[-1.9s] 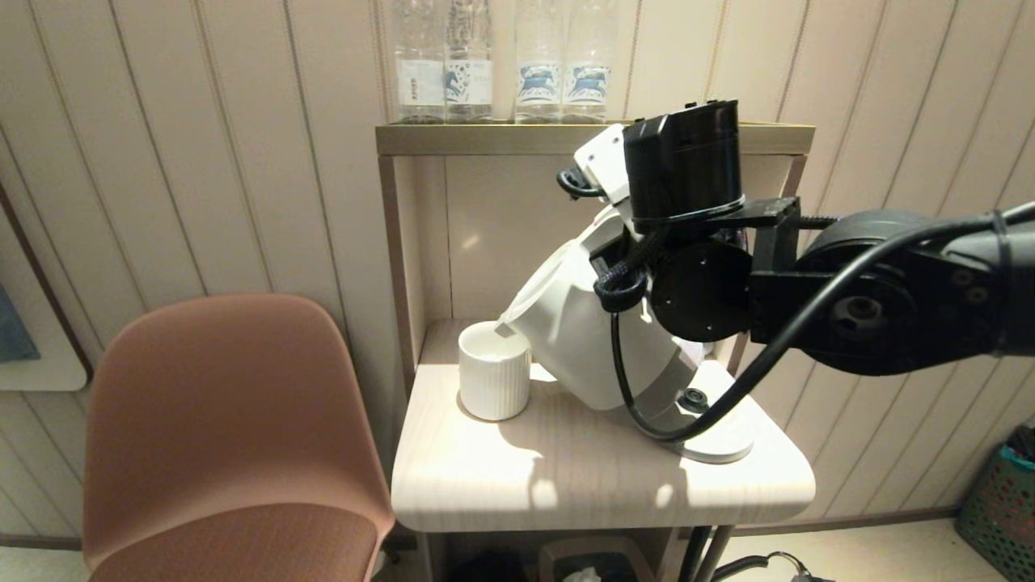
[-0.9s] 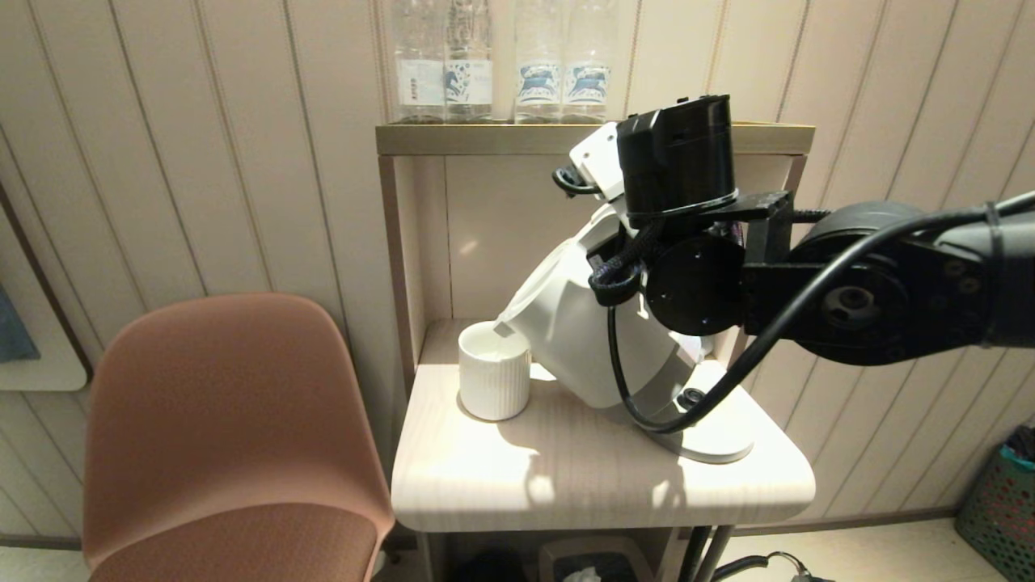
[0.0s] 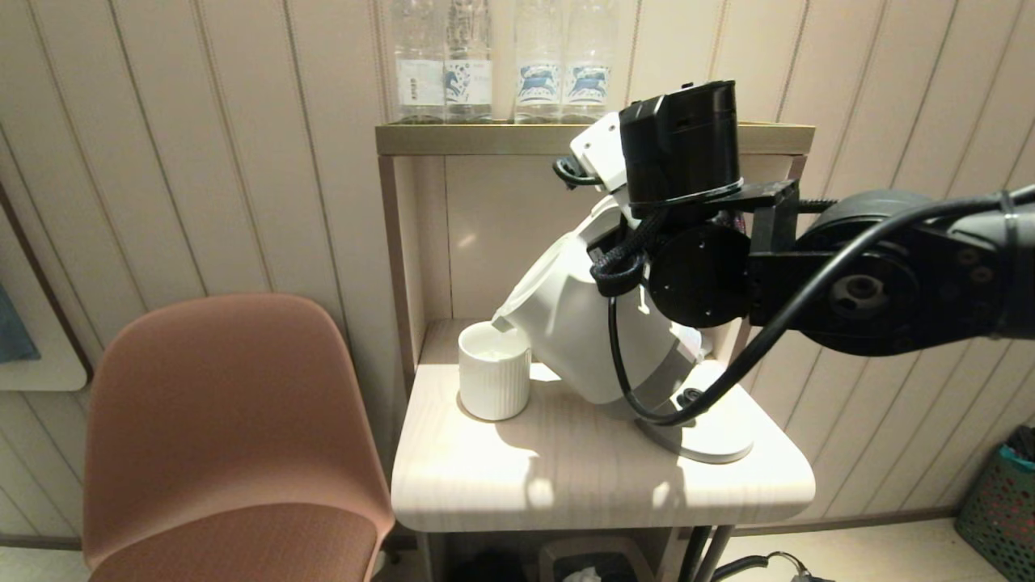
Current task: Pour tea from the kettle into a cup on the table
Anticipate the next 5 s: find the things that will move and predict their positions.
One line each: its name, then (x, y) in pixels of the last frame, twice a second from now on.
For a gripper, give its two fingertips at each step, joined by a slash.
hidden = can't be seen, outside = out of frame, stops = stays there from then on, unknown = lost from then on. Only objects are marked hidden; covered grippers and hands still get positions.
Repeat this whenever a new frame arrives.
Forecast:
white electric kettle: (602, 309) (603, 309) (602, 308) (597, 305) (584, 296) (583, 298) (585, 297) (596, 295) (626, 289) (659, 281) (687, 286)
robot's right gripper: (640, 202)/(659, 191) (640, 200)/(659, 190) (640, 201)/(659, 191) (637, 202)/(656, 192) (631, 198)/(651, 189) (633, 198)/(653, 192) (638, 196)/(658, 190) (655, 194)/(676, 189) (695, 184)/(718, 180) (758, 181)/(783, 180) (795, 195)/(820, 199)

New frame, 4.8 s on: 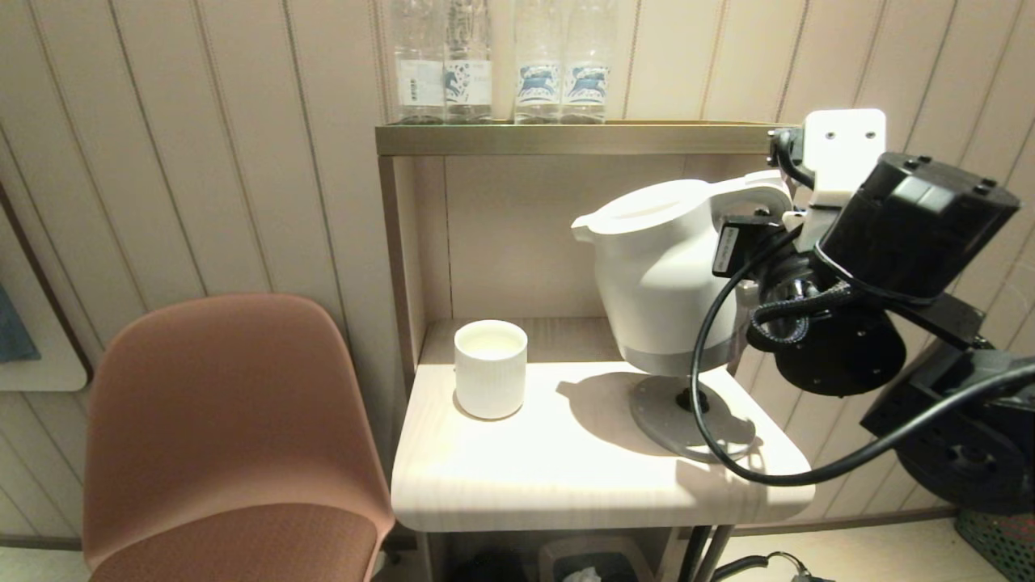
white electric kettle: (679, 275) (699, 302) (709, 317) (708, 337) (714, 349) (718, 356) (717, 357) (713, 355) stops
robot's right gripper: (782, 184)/(807, 186) (805, 226)/(829, 230) (817, 249)/(839, 256) (813, 279)/(835, 287) (819, 298)/(840, 306) (817, 323)/(836, 331) (808, 329)/(827, 337) (799, 330)/(818, 338) (777, 324)/(841, 348) (774, 321)/(862, 353) (778, 324)/(877, 361)

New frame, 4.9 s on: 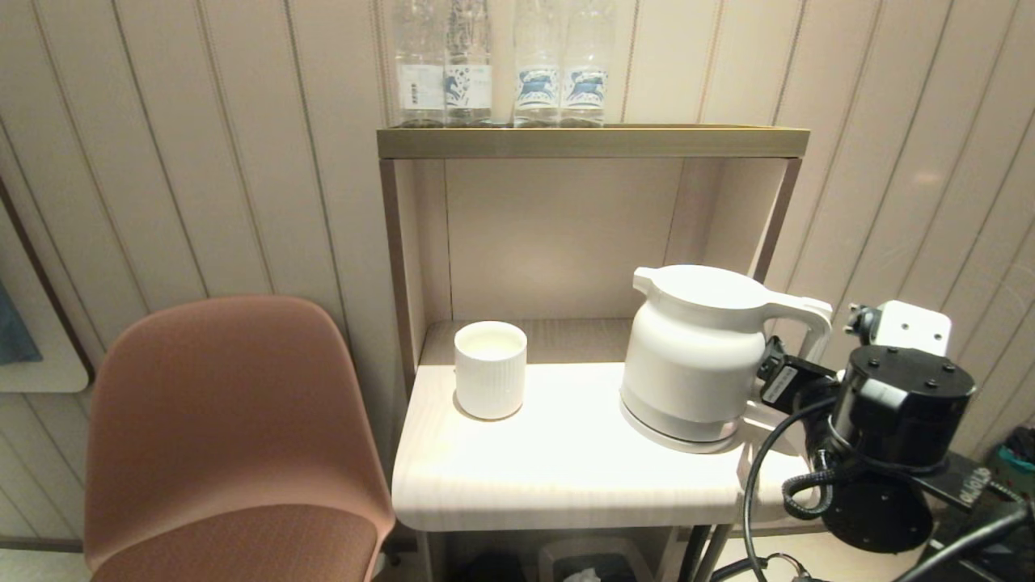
robot's right gripper: (777, 325)/(875, 361) (786, 328)/(892, 367) (808, 335)/(926, 376) (825, 342)/(949, 383) (950, 323)/outside outside outside outside outside outside outside

